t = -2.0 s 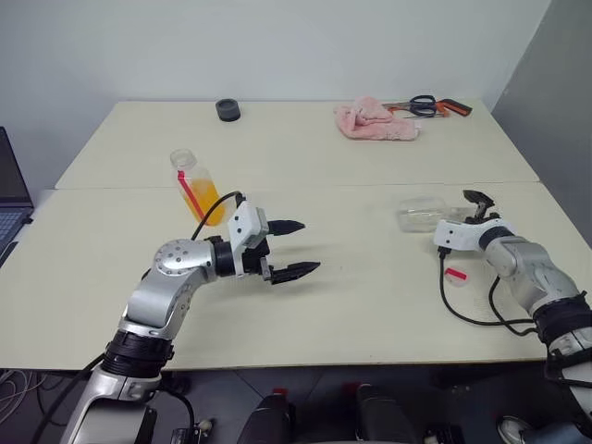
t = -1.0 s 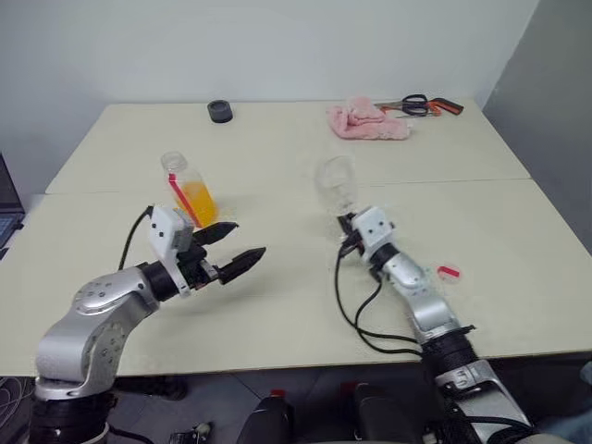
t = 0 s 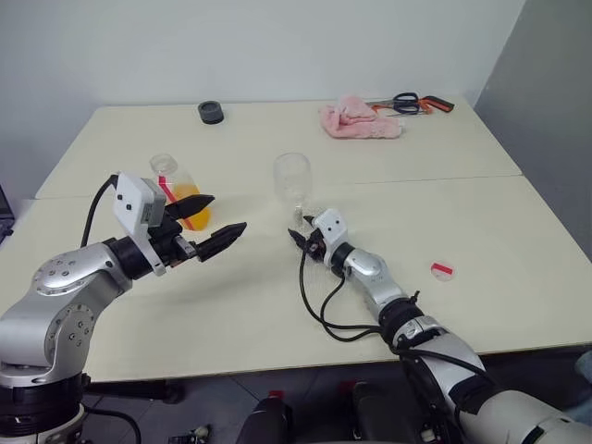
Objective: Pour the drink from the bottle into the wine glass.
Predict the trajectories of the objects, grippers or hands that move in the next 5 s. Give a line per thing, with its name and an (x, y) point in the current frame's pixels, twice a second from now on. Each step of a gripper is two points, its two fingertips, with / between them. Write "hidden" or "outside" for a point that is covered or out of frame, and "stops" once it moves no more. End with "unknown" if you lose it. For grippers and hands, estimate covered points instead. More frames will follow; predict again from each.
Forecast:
bottle of orange drink: (180, 192) (180, 192) (180, 192) (182, 192) (185, 191) (188, 191) (188, 191) (196, 189) (239, 158) (248, 145) (255, 134)
left gripper: (216, 197)/(247, 223) (214, 200)/(247, 223) (213, 202)/(247, 224) (176, 217)/(217, 228) (162, 204)/(203, 211) (153, 192)/(195, 196) (162, 183)/(198, 186) (176, 181)/(205, 183) (228, 148)/(253, 157) (245, 143)/(258, 136) (258, 140)/(262, 117)
right gripper: (288, 229)/(303, 216) (294, 243)/(312, 224) (299, 256)/(321, 232) (305, 267)/(327, 238) (302, 269)/(321, 235) (300, 269)/(317, 233) (298, 267)/(315, 230) (297, 266)/(315, 227) (318, 229)/(342, 193) (318, 212)/(346, 179) (319, 198)/(350, 168)

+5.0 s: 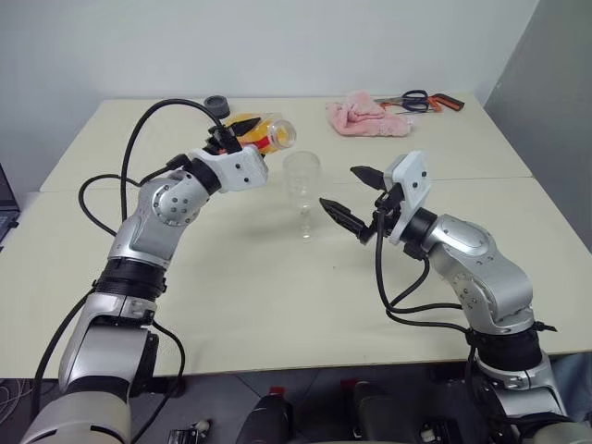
bottle of orange drink: (255, 134) (253, 125) (252, 119) (252, 123) (253, 123) (253, 121) (254, 117) (254, 117) (254, 117) (246, 122) (210, 138)
left gripper: (258, 140)/(262, 117) (256, 133)/(261, 110) (255, 130)/(261, 105) (253, 134)/(260, 111) (254, 135)/(262, 113) (255, 133)/(263, 110) (256, 129)/(263, 105) (256, 129)/(264, 105) (256, 130)/(264, 105) (241, 123)/(250, 105) (195, 134)/(223, 136)
right gripper: (319, 198)/(350, 168) (320, 199)/(351, 170) (319, 200)/(349, 171) (328, 203)/(358, 172) (338, 211)/(364, 179) (336, 215)/(363, 183) (335, 218)/(362, 185) (335, 219)/(361, 187) (334, 220)/(361, 188) (326, 225)/(351, 190) (314, 241)/(335, 198)

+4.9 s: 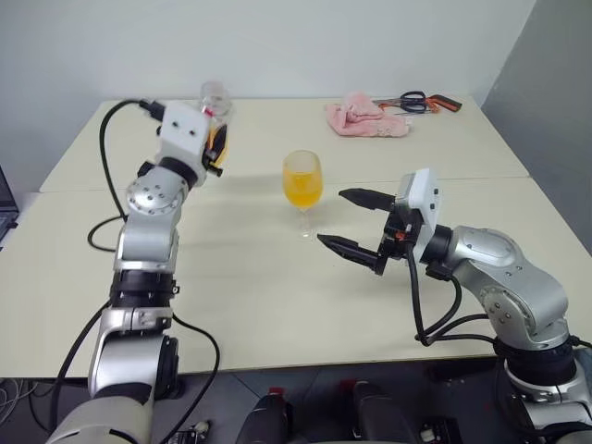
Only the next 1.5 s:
bottle of orange drink: (213, 126) (197, 188) (197, 201) (198, 201)
left gripper: (200, 121)/(227, 124) (177, 183)/(208, 182) (175, 194)/(218, 196) (176, 199)/(219, 204)
right gripper: (316, 236)/(339, 193) (306, 260)/(322, 216) (304, 268)/(317, 224) (311, 270)/(325, 227)

